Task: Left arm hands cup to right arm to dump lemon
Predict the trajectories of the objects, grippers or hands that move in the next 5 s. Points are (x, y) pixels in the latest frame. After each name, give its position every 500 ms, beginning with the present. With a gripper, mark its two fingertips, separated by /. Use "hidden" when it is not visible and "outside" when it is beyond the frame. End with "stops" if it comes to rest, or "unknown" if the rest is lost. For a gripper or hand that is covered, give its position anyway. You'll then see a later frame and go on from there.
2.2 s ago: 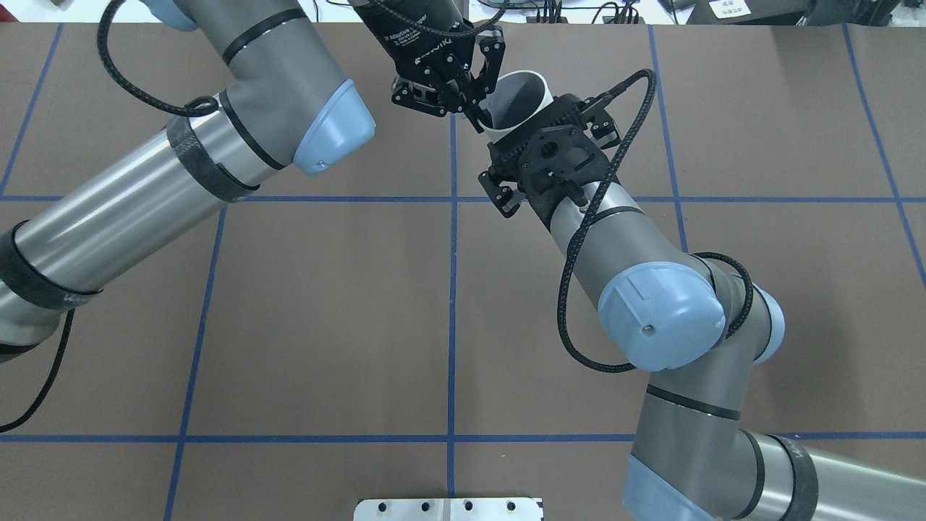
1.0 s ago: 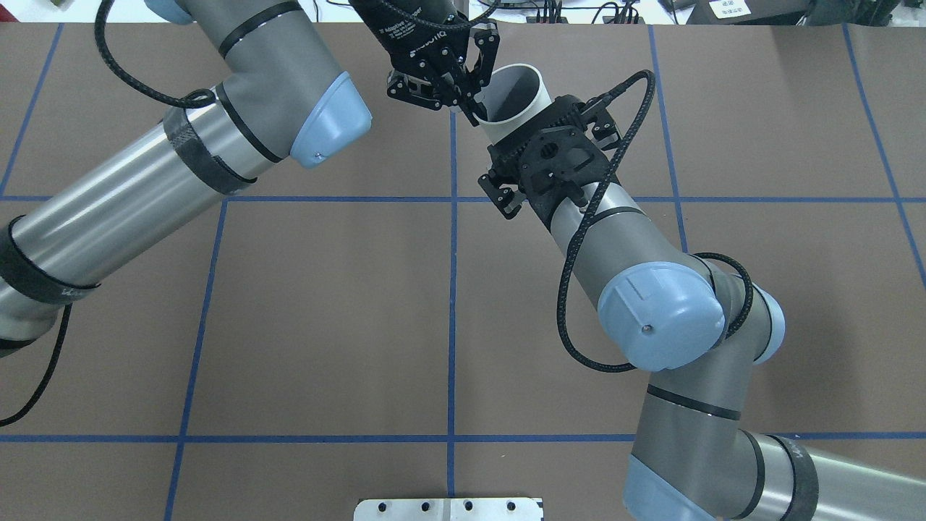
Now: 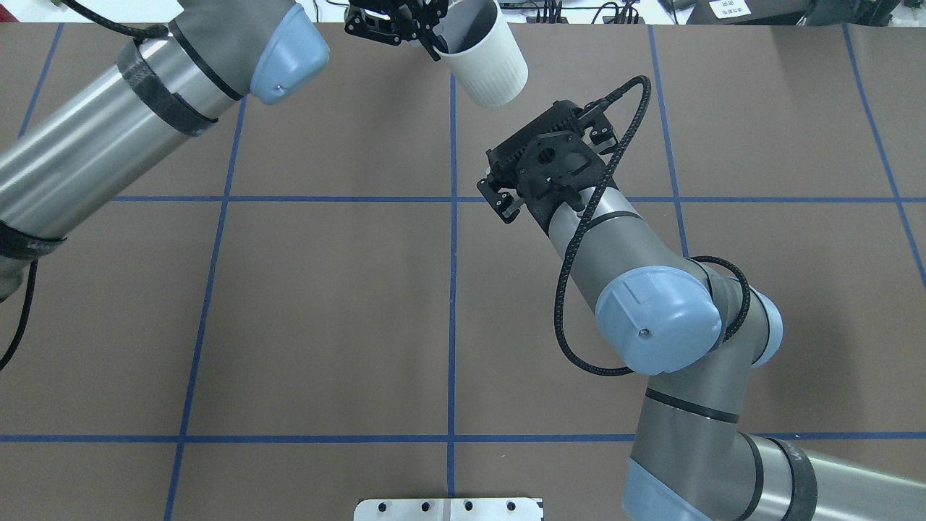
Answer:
white mug: (483, 54) (399, 42) (315, 30) (231, 18) (152, 73) (97, 134) (70, 186) (74, 226) (83, 260) (83, 266) (82, 271)
robot's left gripper: (441, 56)/(444, 54) (384, 9)/(386, 8) (282, 6)/(285, 5) (187, 6)/(189, 5) (113, 72)/(116, 72) (28, 142)/(31, 142) (20, 182)/(23, 181) (46, 234)/(49, 233) (46, 257)/(49, 257) (45, 261)/(49, 261) (37, 262)/(57, 260)
robot's right gripper: (493, 155)/(553, 110) (499, 149)/(559, 106) (545, 113)/(604, 70) (619, 75)/(676, 37) (717, 55)/(774, 25) (776, 73)/(835, 48) (787, 85)/(846, 64) stops

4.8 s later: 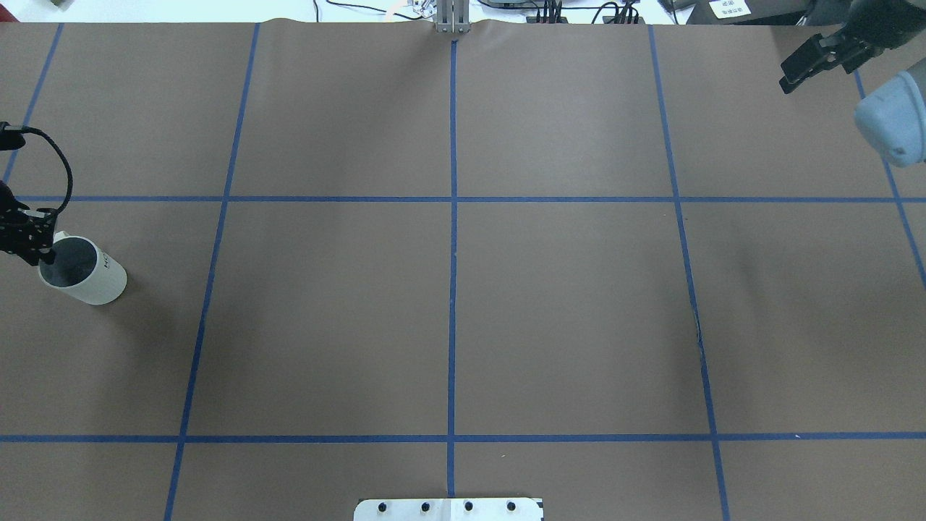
robot's left gripper: (43, 262)/(51, 261) (19, 257)/(72, 252) outside/(35, 215) outside outside outside outside outside stops
robot's right gripper: (786, 88)/(843, 68) (786, 87)/(843, 68) (845, 86)/(903, 70) outside outside outside outside outside outside outside outside

